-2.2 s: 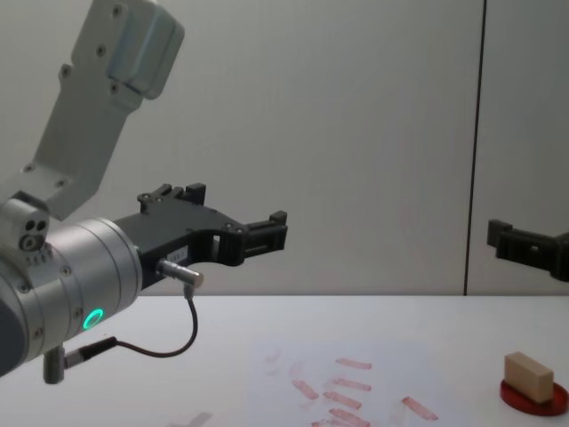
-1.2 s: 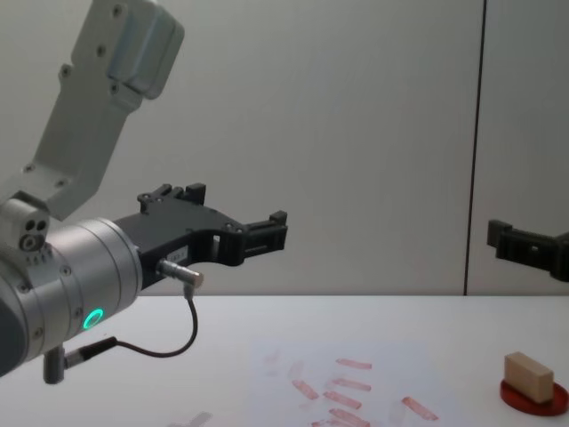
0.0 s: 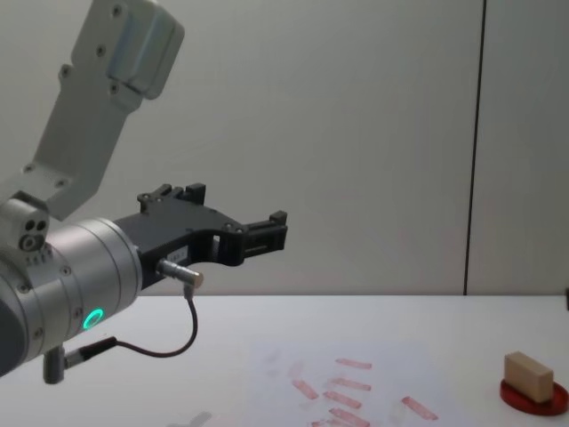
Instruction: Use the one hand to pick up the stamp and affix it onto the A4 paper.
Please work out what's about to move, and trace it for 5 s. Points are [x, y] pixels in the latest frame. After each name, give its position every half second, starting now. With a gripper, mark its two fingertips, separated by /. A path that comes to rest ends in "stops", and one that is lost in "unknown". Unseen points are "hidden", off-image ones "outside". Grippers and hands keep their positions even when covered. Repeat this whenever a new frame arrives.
wooden block stamp: [528, 377] [528, 377] [528, 377] [528, 377] [528, 377] [528, 377] [528, 377] [528, 377] [531, 377] [535, 375] [538, 372]
robot's right gripper: [567, 297]/outside outside [550, 328]/outside [527, 342]/outside [509, 354]/outside [499, 363]/[567, 351] [496, 375]/[563, 362] [496, 382]/[561, 370] [510, 382]/[547, 375] [522, 380]/[538, 377] [526, 376]/[541, 373]

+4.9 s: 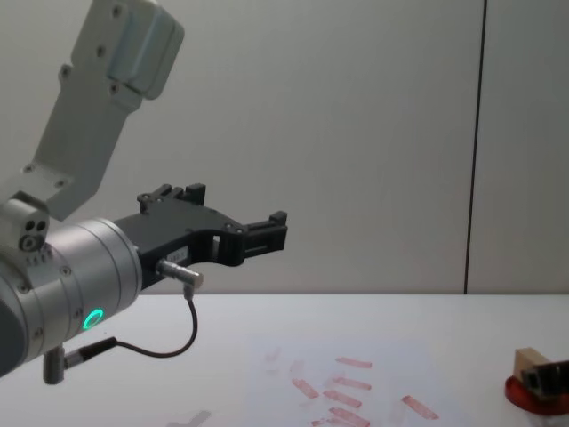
wooden block stamp: [536, 374] [547, 370] [554, 376] [555, 378] [558, 379] [559, 382] [555, 382] [543, 362] [519, 331] [491, 324] [461, 326]
robot's right gripper: [524, 378]/[539, 375] [536, 372]/[552, 369] [543, 382]/[559, 381] [542, 380]/[558, 379] [546, 382]/[562, 381] [547, 390]/[563, 389] [545, 392]/[561, 391] [532, 363]/[548, 362] [509, 330]/[524, 328] [475, 325]/[490, 323] [450, 328]/[464, 327]

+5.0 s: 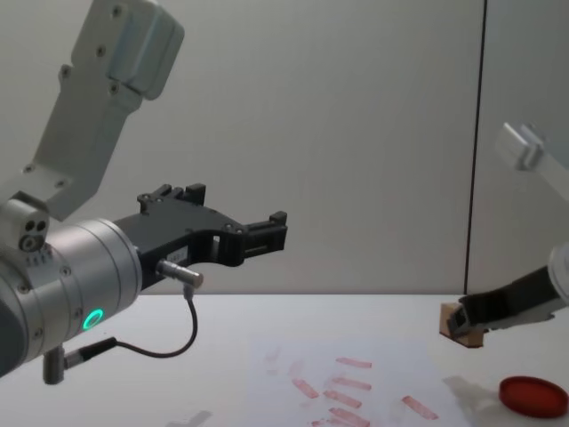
wooden block stamp: [461, 326] [437, 332] [429, 342] [427, 351] [424, 360] [426, 370] [428, 376] [430, 379] [434, 385] [437, 389] [436, 382]
robot's right gripper: [450, 328]/[464, 327] [425, 336]/[439, 333] [418, 347]/[432, 345] [416, 355]/[429, 352] [413, 364]/[426, 361] [415, 375]/[428, 371] [417, 382]/[430, 378] [421, 387]/[434, 383] [427, 399]/[440, 395] [429, 410]/[443, 406] [427, 397]/[441, 394]

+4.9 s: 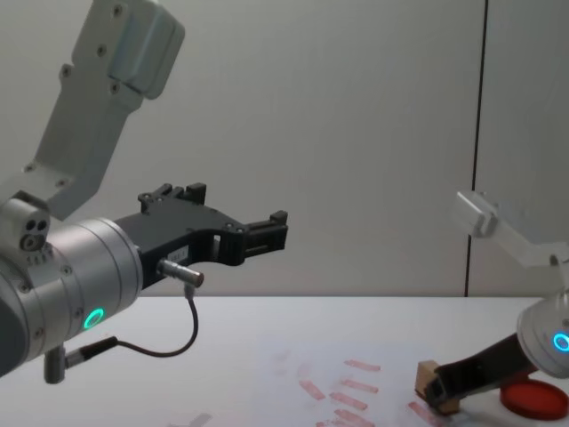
wooden block stamp: [437, 388] [432, 342] [444, 294] [481, 294] [519, 316] [537, 334] [543, 357] [542, 367] [542, 379] stops
robot's right gripper: [428, 402]/[442, 399] [419, 346]/[433, 343] [430, 291]/[444, 289] [472, 300]/[487, 299] [512, 323]/[527, 322] [530, 340]/[545, 339] [533, 365]/[548, 363] [532, 376]/[547, 374] [524, 381]/[551, 377] [507, 383]/[566, 375] [488, 348]/[552, 338]

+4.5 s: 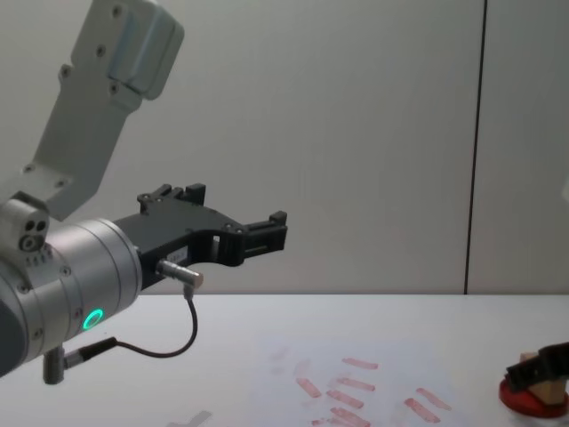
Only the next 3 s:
robot's right gripper: [507, 383]/[566, 375] [488, 348]/[552, 338] [455, 294]/[515, 282] [413, 275]/[468, 259] [392, 275]/[445, 258] [387, 276]/[439, 258] [385, 276]/[437, 258]

